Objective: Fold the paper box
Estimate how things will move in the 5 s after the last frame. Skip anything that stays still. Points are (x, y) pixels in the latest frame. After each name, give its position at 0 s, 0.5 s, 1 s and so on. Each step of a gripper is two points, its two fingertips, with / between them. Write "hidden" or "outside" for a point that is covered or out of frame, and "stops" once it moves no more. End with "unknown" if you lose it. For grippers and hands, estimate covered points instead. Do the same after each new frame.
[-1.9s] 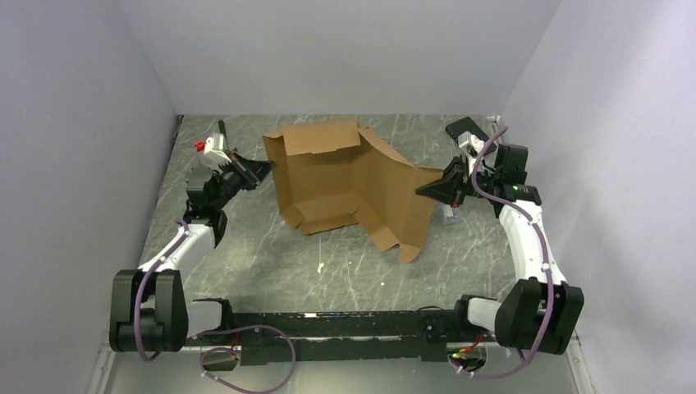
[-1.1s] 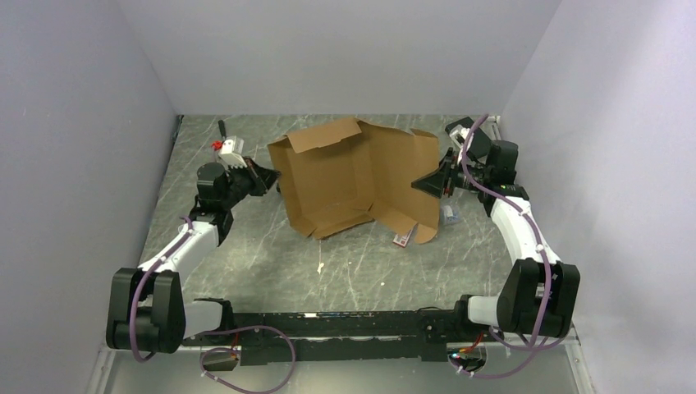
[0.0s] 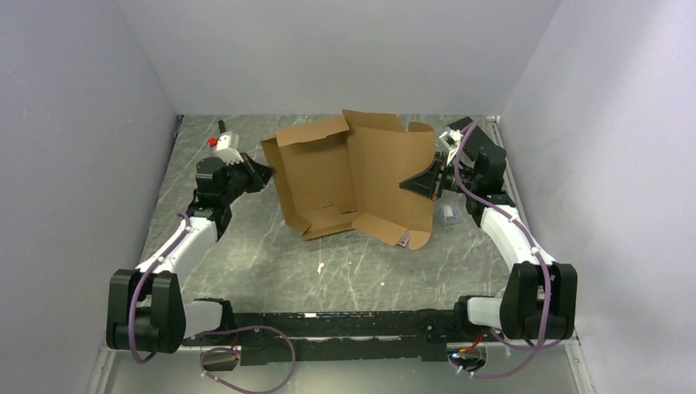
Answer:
robot's left gripper: (274, 169)/(274, 169) (277, 170)/(277, 170) (279, 166)/(279, 166) (283, 165)/(285, 164) (282, 166)/(287, 163) (280, 148)/(281, 148) (293, 145)/(293, 145) (287, 151)/(297, 151) (274, 160)/(287, 156) (254, 168)/(269, 161) (238, 162)/(252, 148)

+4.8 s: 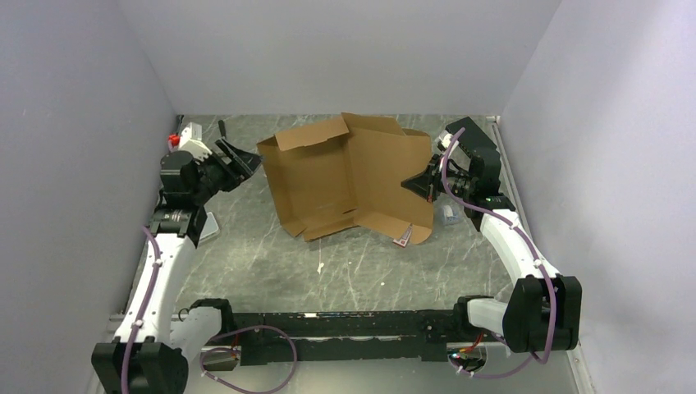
robot's left gripper: (246, 167)/(262, 156) (244, 152)/(252, 137) (253, 149)/(258, 138) (270, 150)/(274, 144) (270, 145)/(275, 137) (265, 149)/(271, 137) (263, 147)/(270, 135) (251, 167)/(262, 155) (244, 178)/(253, 164) (248, 165)/(252, 151) (262, 163)/(264, 151)

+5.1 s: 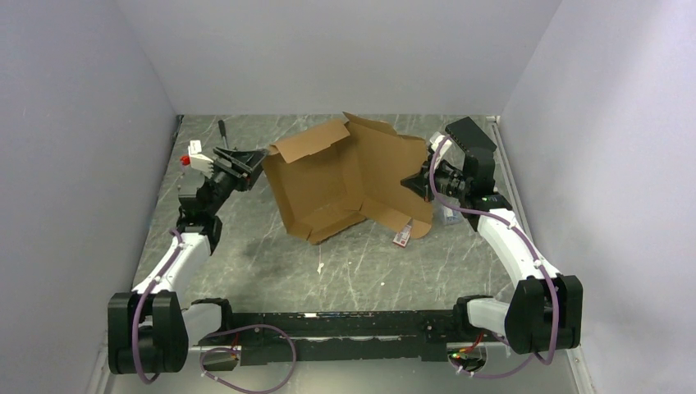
robot's left gripper: (265, 163)/(267, 151) (271, 158)/(273, 147) (270, 155)/(273, 147) (268, 154)/(272, 148) (264, 149)/(269, 145) (264, 145)/(268, 142) (264, 144)/(272, 139) (243, 150)/(263, 147) (246, 149)/(261, 153) (258, 148)/(264, 154) (271, 155)/(271, 155)

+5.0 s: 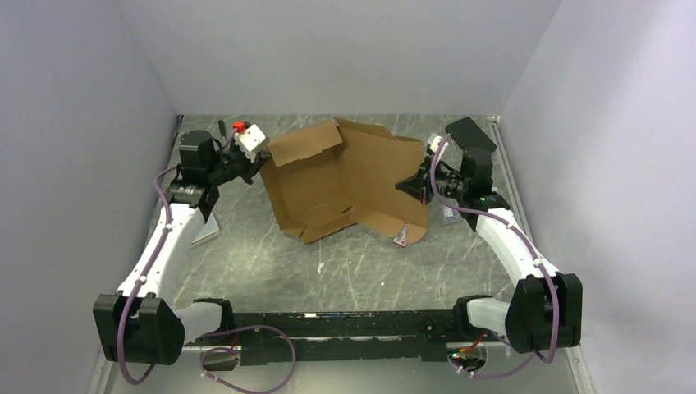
robot's left gripper: (272, 156)/(272, 156) (277, 161)/(279, 163) (268, 163)/(282, 174) (245, 172)/(265, 166) (243, 162)/(252, 148) (248, 160)/(254, 147) (257, 155)/(260, 149) (262, 156)/(266, 150) stops

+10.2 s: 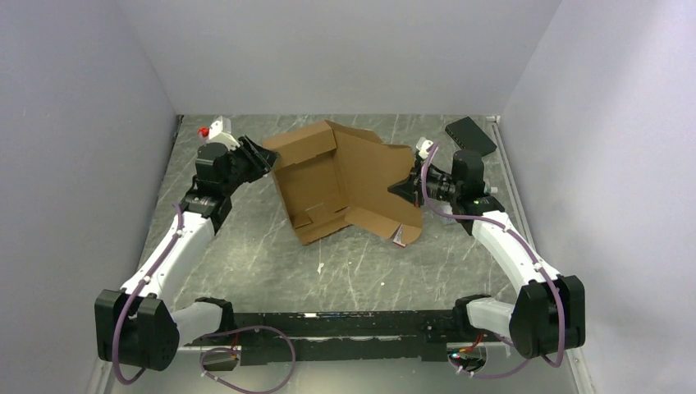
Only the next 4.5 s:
robot's left gripper: (268, 158)/(277, 154) (266, 154)/(277, 152) (265, 151)/(277, 151) (267, 150)/(275, 150) (270, 146)/(270, 146) (268, 151)/(268, 151) (272, 158)/(272, 158) (276, 158)/(276, 158) (283, 157)/(283, 157) (287, 154)/(289, 153)
robot's right gripper: (388, 188)/(389, 188) (388, 188)/(388, 188) (387, 189)/(387, 188) (387, 189)/(387, 188) (386, 189)/(386, 189) (383, 199)/(389, 186) (383, 206)/(394, 179) (384, 203)/(393, 176) (373, 203)/(376, 194) (373, 201)/(375, 194)

